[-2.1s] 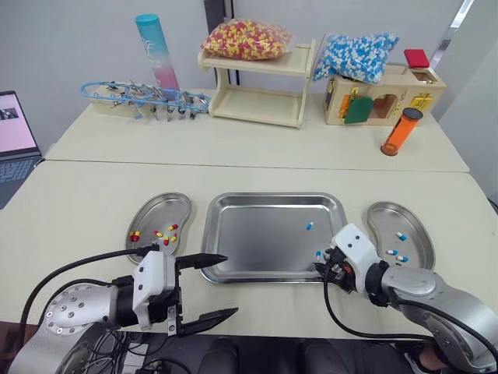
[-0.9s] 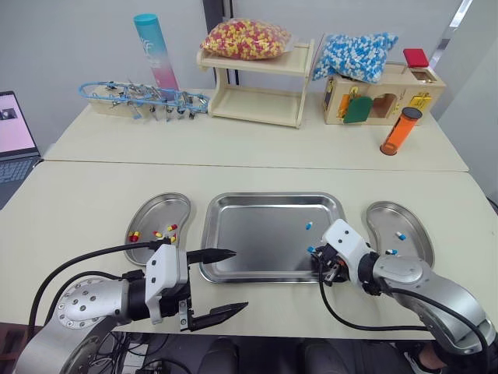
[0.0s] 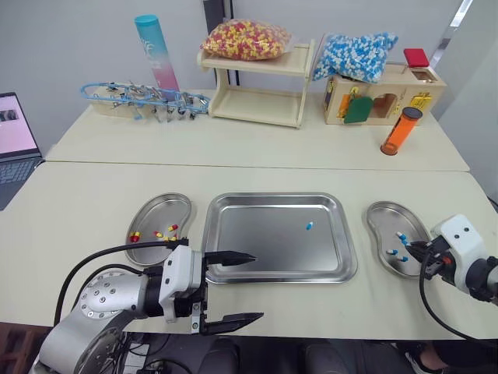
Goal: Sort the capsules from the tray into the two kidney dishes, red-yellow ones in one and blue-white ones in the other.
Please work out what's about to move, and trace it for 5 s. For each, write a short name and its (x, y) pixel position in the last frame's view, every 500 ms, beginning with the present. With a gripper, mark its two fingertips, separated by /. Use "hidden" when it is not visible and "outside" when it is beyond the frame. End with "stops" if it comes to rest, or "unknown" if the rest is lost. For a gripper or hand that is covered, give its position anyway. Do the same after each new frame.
blue-white capsule: (405, 243) (414, 250) (414, 250) hidden hidden hidden hidden hidden hidden (414, 250) (414, 250)
left gripper: (257, 258)/(264, 314) (252, 260)/(263, 312) (229, 255)/(248, 297) (230, 251)/(251, 292) (233, 245)/(254, 285) (233, 245)/(255, 285) (232, 245)/(255, 285) (232, 245)/(254, 284) (232, 244)/(254, 283) (230, 242)/(252, 281) (226, 240)/(247, 278)
right gripper: (409, 242)/(405, 247) (423, 228)/(395, 252) (415, 255)/(396, 290) (356, 233)/(343, 259) (318, 218)/(307, 235) (314, 220)/(302, 232) (313, 221)/(301, 231) (313, 221)/(302, 233) (332, 216)/(326, 233) (362, 216)/(358, 241) (401, 227)/(392, 260)

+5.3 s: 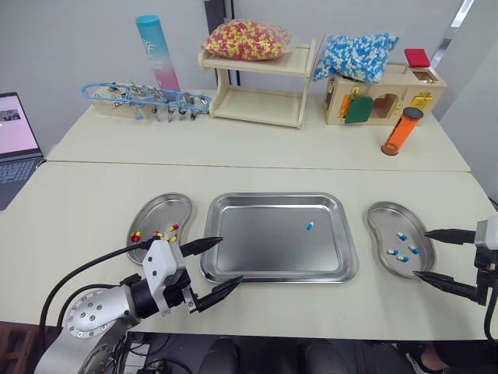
blue-white capsule: (310, 226) (310, 226) (310, 226) (310, 226) (310, 226) (310, 225) (309, 223) (314, 222) (346, 220) (404, 235) (387, 229)
left gripper: (223, 238)/(244, 276) (221, 236)/(242, 272) (219, 235)/(241, 270) (221, 235)/(243, 271) (232, 239)/(253, 277) (235, 247)/(255, 286) (234, 252)/(253, 293) (236, 252)/(256, 293) (243, 252)/(262, 294) (261, 257)/(275, 305) (265, 253)/(281, 302)
right gripper: (424, 234)/(412, 271) (389, 216)/(381, 253) (352, 204)/(348, 236) (318, 212)/(316, 230) (306, 212)/(305, 230) (305, 218)/(307, 233) (308, 220)/(306, 226) (313, 220)/(312, 225) (345, 217)/(345, 223) (404, 232)/(402, 238) (420, 210)/(401, 229)

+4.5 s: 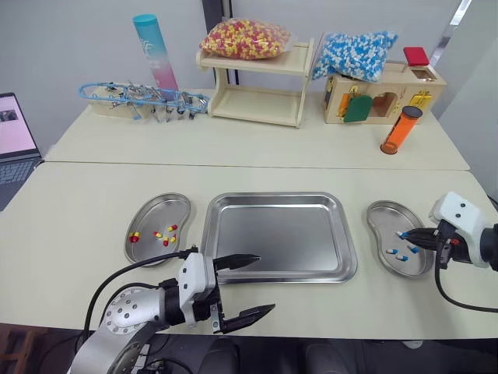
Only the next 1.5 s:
blue-white capsule: (404, 235) (387, 229) hidden hidden
left gripper: (261, 257)/(275, 305) (265, 253)/(281, 302) (236, 245)/(256, 284) (119, 243)/(152, 265)
right gripper: (404, 232)/(402, 238) (420, 210)/(401, 229) (442, 226)/(419, 256) (468, 237)/(451, 270)

